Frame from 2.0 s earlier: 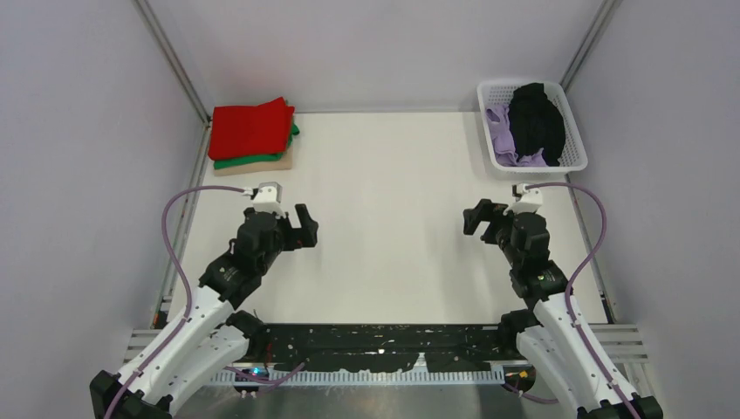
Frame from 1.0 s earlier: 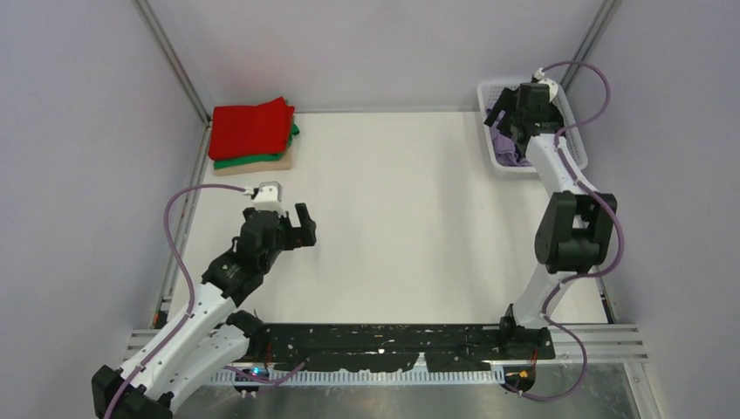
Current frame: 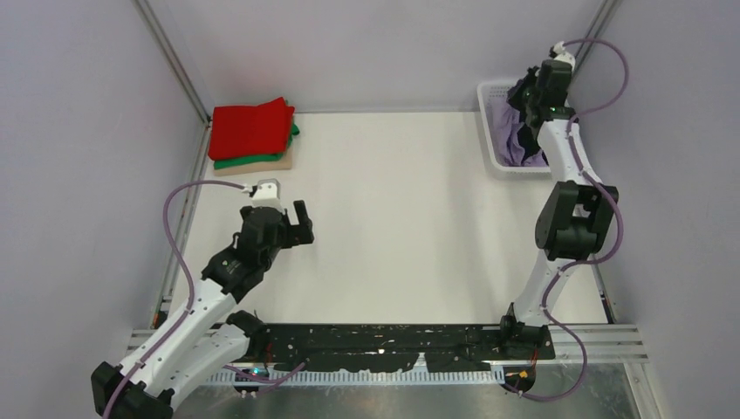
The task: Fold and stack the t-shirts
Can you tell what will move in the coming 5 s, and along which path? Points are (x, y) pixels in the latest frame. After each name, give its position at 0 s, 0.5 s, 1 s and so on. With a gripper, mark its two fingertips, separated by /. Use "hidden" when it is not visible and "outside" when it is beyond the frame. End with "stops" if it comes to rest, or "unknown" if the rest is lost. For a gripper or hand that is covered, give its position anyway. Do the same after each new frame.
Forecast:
purple t-shirt: (517, 128) (515, 91) (434, 126) (386, 206) (384, 251) (403, 258) (422, 265) (423, 265) (425, 264) (425, 264) (423, 243)
robot's left gripper: (275, 224)/(309, 220) (272, 225)/(306, 220) (265, 230)/(299, 224) (256, 236)/(288, 226) (262, 244)/(294, 234) (279, 251)/(312, 244) (284, 277)/(316, 270) (308, 310)/(323, 304) (313, 312)/(314, 311) (308, 292)/(309, 292) (307, 290)/(308, 290)
robot's right gripper: (508, 93)/(509, 94) (517, 25)/(519, 25) (431, 33)/(433, 32) (405, 58)/(406, 57) (491, 195)/(493, 196) (553, 242)/(555, 244) (540, 227)/(568, 253) (490, 203)/(522, 219) (458, 194)/(491, 202) (409, 196)/(434, 193) (415, 207)/(431, 205)

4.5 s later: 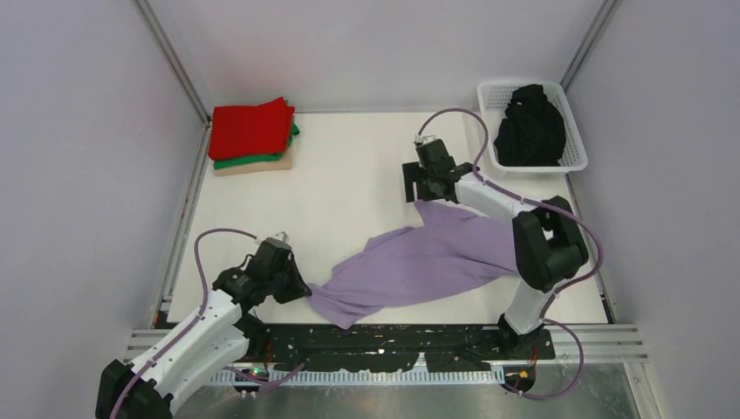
purple t-shirt: (425, 264) (423, 243) (420, 222) (413, 196) (384, 198) (385, 221) (385, 241) (388, 247) (388, 247) (387, 239) (387, 212)
robot's left gripper: (308, 292)/(309, 292) (307, 290)/(308, 290) (298, 263)/(298, 263) (260, 195)/(260, 195) (176, 171)/(177, 171) (161, 169)/(161, 170) (260, 146)/(261, 146) (258, 154)/(290, 145) (297, 231)/(326, 221) (296, 234)/(323, 220) (292, 199)/(317, 183)
robot's right gripper: (409, 196)/(435, 193) (415, 208)/(432, 205) (441, 198)/(443, 198) (503, 125)/(505, 126) (594, 110)/(597, 110) (668, 117)/(672, 116) (489, 120)/(491, 119) (428, 144)/(459, 137) (435, 202)/(467, 202) (435, 214)/(465, 218) (420, 166)/(446, 173)

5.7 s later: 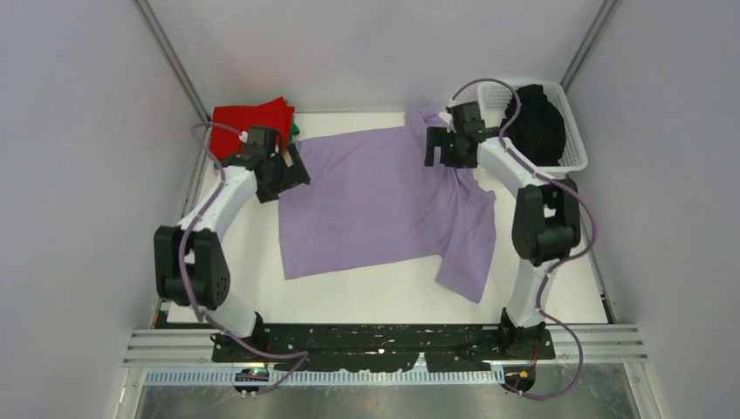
purple t-shirt: (387, 201) (387, 201) (387, 201) (387, 201) (387, 201) (386, 200) (385, 199) (384, 198) (384, 198) (379, 193) (361, 178)
robot's left gripper: (279, 197)/(308, 182) (271, 283)/(300, 267) (279, 281)/(297, 272) (286, 276)/(295, 272) (293, 270)/(293, 270) (276, 249)/(277, 248) (261, 243)/(261, 243) (262, 234)/(263, 234) (263, 235)/(263, 234) (263, 230)/(264, 230) (246, 170)/(247, 170)
robot's right gripper: (426, 164)/(455, 165) (456, 197)/(488, 204) (460, 203)/(492, 211) (463, 203)/(496, 212) (470, 207)/(502, 216) (465, 246)/(498, 256) (459, 289)/(491, 298) (451, 306)/(476, 312) (456, 308)/(466, 310) (457, 263)/(459, 263) (484, 152)/(486, 153)

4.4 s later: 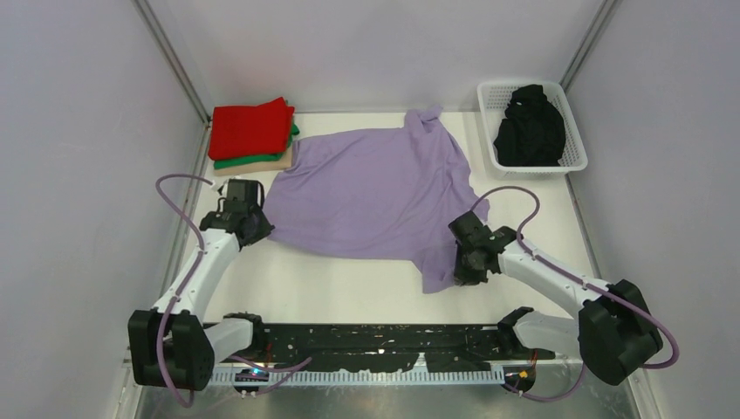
purple t-shirt: (383, 196) (364, 181) (346, 166) (375, 225) (401, 282) (381, 264) (370, 253) (367, 247) stops
robot's left gripper: (263, 232)/(264, 232) (252, 183)/(253, 183) (187, 130)/(187, 129) (106, 198)/(106, 198) (175, 158)/(176, 158) (261, 164)/(262, 164) (267, 145)/(271, 143) (247, 159)/(275, 145) (275, 200)/(304, 187) (280, 212)/(310, 199) (279, 212)/(308, 199)
robot's right gripper: (458, 282)/(460, 283) (475, 170)/(477, 171) (552, 92)/(555, 93) (731, 124)/(735, 123) (642, 103)/(645, 103) (483, 133)/(485, 133) (444, 129)/(446, 129) (423, 131)/(450, 138) (402, 161)/(426, 171) (404, 153)/(426, 166) (411, 152)/(422, 160)

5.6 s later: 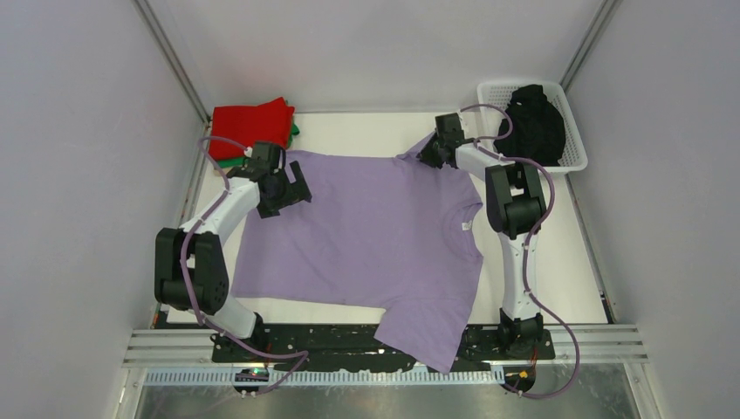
purple t-shirt: (364, 241) (365, 240) (365, 240) (365, 240) (365, 240) (366, 237) (370, 230) (373, 223) stops
robot's left gripper: (279, 212)/(308, 199) (280, 213)/(309, 200) (281, 211)/(310, 199) (284, 207)/(313, 194) (296, 217)/(324, 205) (305, 217)/(332, 202) (312, 206)/(338, 191) (312, 200)/(338, 185) (271, 237)/(300, 219) (244, 288)/(262, 263) (250, 282)/(258, 270)
robot's right gripper: (417, 157)/(420, 160) (416, 149)/(417, 150) (386, 130)/(397, 132) (393, 145)/(421, 147) (412, 191)/(440, 193) (421, 169)/(447, 176) (426, 150)/(450, 162) (431, 142)/(454, 153) (426, 148)/(457, 150) (453, 169)/(482, 178) (455, 165)/(483, 175)

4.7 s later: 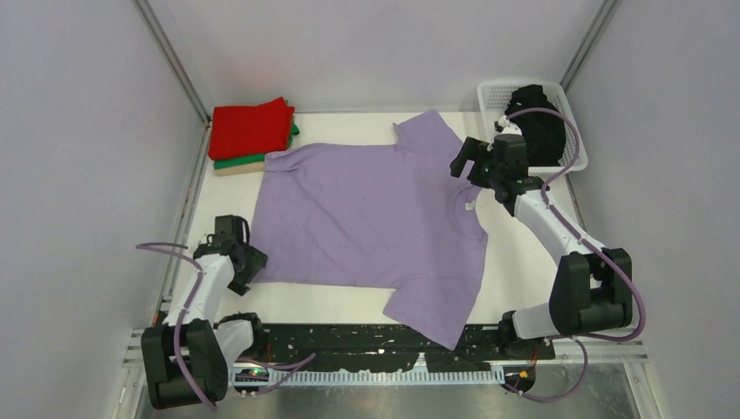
purple t-shirt: (373, 223) (373, 223) (373, 223) (373, 223) (374, 225) (374, 226) (374, 226) (373, 220) (374, 212) (373, 203) (371, 199)
robot's left gripper: (248, 287)/(260, 267) (253, 276)/(255, 272) (254, 272)/(254, 272) (255, 275)/(256, 274) (256, 275)/(256, 274) (256, 278)/(257, 277) (259, 290)/(259, 290) (258, 272)/(258, 272) (255, 247)/(255, 247) (255, 229)/(255, 229) (244, 223)/(265, 199)
robot's right gripper: (452, 166)/(480, 175) (457, 164)/(486, 174) (452, 179)/(483, 186) (422, 304)/(445, 289) (428, 340)/(444, 327) (438, 332)/(440, 331) (442, 343)/(443, 341) (438, 291)/(440, 290) (440, 255)/(442, 255) (441, 219)/(443, 219) (434, 171)/(458, 160)

